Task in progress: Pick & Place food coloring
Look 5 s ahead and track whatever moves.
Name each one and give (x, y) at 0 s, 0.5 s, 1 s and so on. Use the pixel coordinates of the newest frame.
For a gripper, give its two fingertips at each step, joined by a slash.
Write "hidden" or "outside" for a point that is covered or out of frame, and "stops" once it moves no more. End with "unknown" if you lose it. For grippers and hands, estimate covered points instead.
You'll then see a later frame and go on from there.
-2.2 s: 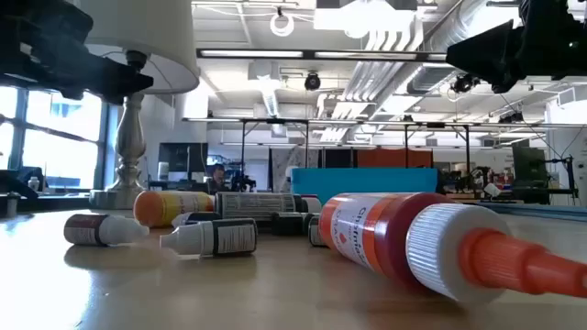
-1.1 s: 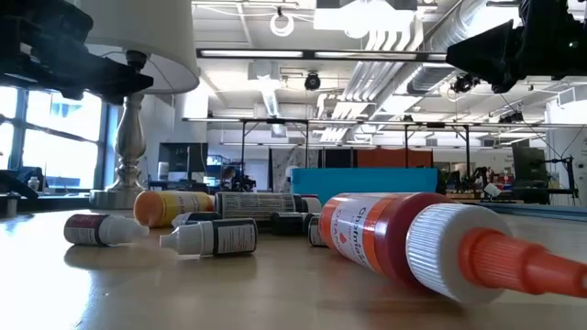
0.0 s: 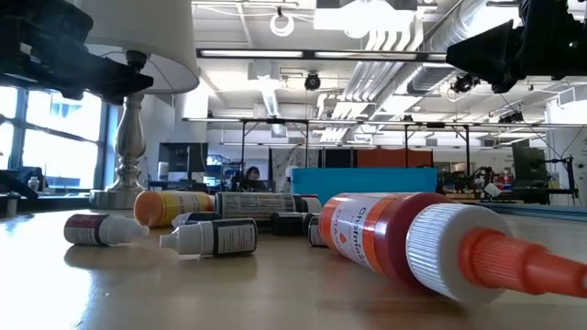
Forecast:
robot's left gripper: (153, 79)/(137, 72) (153, 79)/(137, 71) (153, 79)/(137, 71) (155, 52)/(140, 41) outside (169, 63)/(174, 52) (206, 81)/(214, 77) (211, 134)/(224, 135) (210, 150)/(223, 152) (226, 154)/(240, 153) (213, 170)/(227, 173)
robot's right gripper: (448, 51)/(447, 58) (448, 51)/(447, 58) (448, 52)/(447, 58) (448, 51)/(447, 58) (448, 51)/(447, 58) (448, 52)/(447, 58) (448, 52)/(447, 56) (449, 48)/(446, 56) (449, 48)/(446, 56) (449, 48)/(446, 56) (456, 10)/(450, 19)

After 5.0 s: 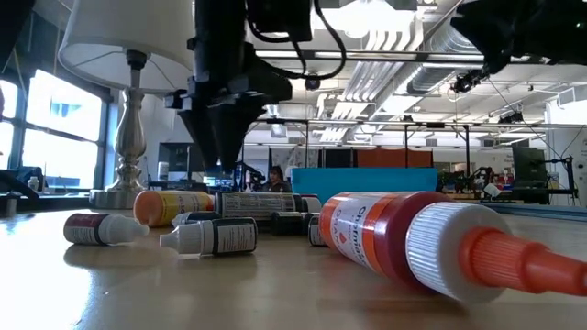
yellow-label food coloring bottle: (181, 208) (180, 208) (173, 208) (159, 207) (160, 207) (150, 207) (148, 207) (208, 147) (264, 94) (307, 89) (357, 90)
robot's left gripper: (213, 170)/(227, 173) (210, 176)/(223, 180) (203, 196)/(216, 203) (204, 170)/(219, 176) (172, 188)/(190, 196) (166, 205)/(185, 213) (168, 226)/(183, 232) (229, 167)/(240, 169) (289, 15)/(300, 16) (309, 93)/(321, 93) (355, 76)/(366, 75)
robot's right gripper: (456, 10)/(450, 19) (402, 45)/(398, 53) (395, 49)/(392, 56) (396, 47)/(393, 54) (395, 45)/(393, 51) (395, 41)/(393, 47) (395, 38)/(393, 44) (397, 30)/(395, 35) (435, 6)/(434, 12) (441, 2)/(438, 11) (441, 10)/(437, 19)

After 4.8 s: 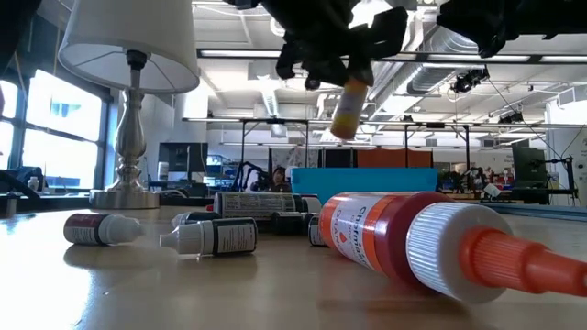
yellow-label food coloring bottle: (350, 104) (368, 69) (321, 69) (319, 119) (320, 159) (310, 166) (301, 172) (300, 174) (304, 177) (308, 179) (299, 178)
blue plastic bin: (364, 194) (364, 194) (364, 194) (364, 194) (361, 194) (355, 194) stops
robot's left gripper: (357, 84)/(369, 82) (373, 49)/(384, 45) (319, 48)/(327, 42) (332, 99)/(337, 93) (320, 124)/(327, 120) (312, 132)/(317, 128) (312, 137)/(317, 133) (309, 154)/(315, 151) (313, 155)/(320, 149) (320, 152)/(327, 146) (317, 154)/(327, 147)
robot's right gripper: (440, 9)/(437, 17) (446, 8)/(439, 19) (449, 14)/(441, 26) outside/(441, 6) outside outside/(440, 2) (401, 89)/(399, 92) (373, 141)/(374, 142) (348, 151)/(346, 151) (321, 163)/(319, 163) (321, 161)/(319, 161)

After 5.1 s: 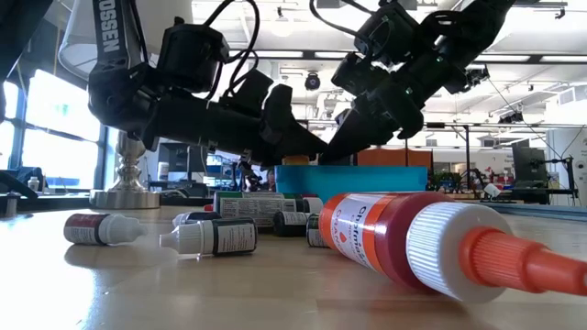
robot's left gripper: (316, 154)/(327, 146) (319, 122)/(330, 109) (309, 41)/(318, 21) (309, 38)/(318, 19) (308, 33)/(317, 13) (311, 32)/(318, 11) (312, 31)/(319, 10) (312, 30)/(319, 9) (318, 17)/outside stops
robot's right gripper: (321, 161)/(319, 161) (322, 163)/(320, 163) (319, 178)/(318, 178) (311, 167)/(308, 167) (344, 136)/(341, 136) outside (540, 100)/(467, 103) (498, 202)/(435, 185) (467, 244)/(410, 225) (462, 249)/(421, 237) (425, 167)/(396, 153)

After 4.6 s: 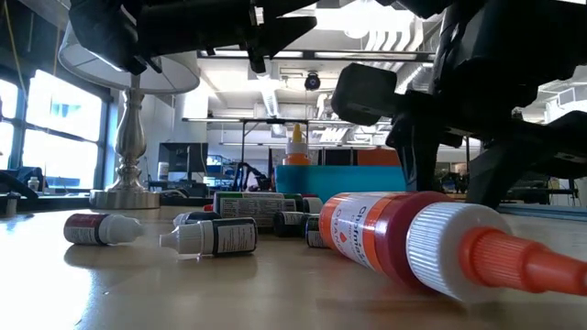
orange food coloring bottle: hidden hidden (385, 21) (332, 97) (307, 139) (294, 165) (294, 171) hidden hidden hidden hidden
robot's left gripper: (318, 17)/outside (317, 13)/outside (317, 10)/outside (314, 3)/outside outside outside outside outside (320, 2)/outside (321, 18)/outside (321, 18)/outside
robot's right gripper: (460, 248)/(425, 238) (413, 112)/(389, 99) outside (319, 74)/(319, 80) (286, 116)/(290, 120) (281, 131)/(286, 134) (279, 132)/(285, 134) (284, 85)/(289, 89) (380, 64)/(370, 70) outside outside

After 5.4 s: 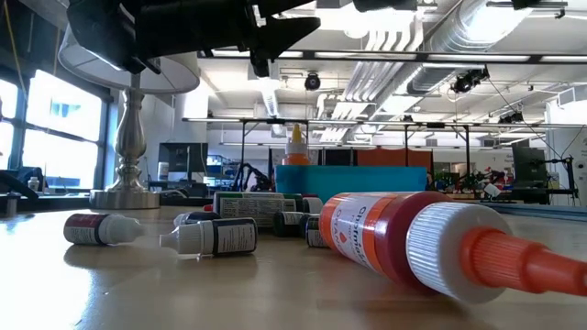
red food coloring bottle: (431, 245) (431, 245) (431, 245) (431, 245) (427, 244) (402, 185) (373, 99) hidden (382, 31) (382, 23) (382, 28)
robot's left gripper: (321, 17)/outside outside outside outside outside outside outside outside outside outside outside
robot's right gripper: outside outside (488, 174)/(388, 145) (480, 167)/(375, 131) (433, 259)/(342, 226) (425, 266)/(365, 246) (376, 18)/(341, 10) outside (378, 39)/(374, 46) (376, 24)/(371, 35) (377, 26)/(371, 36)

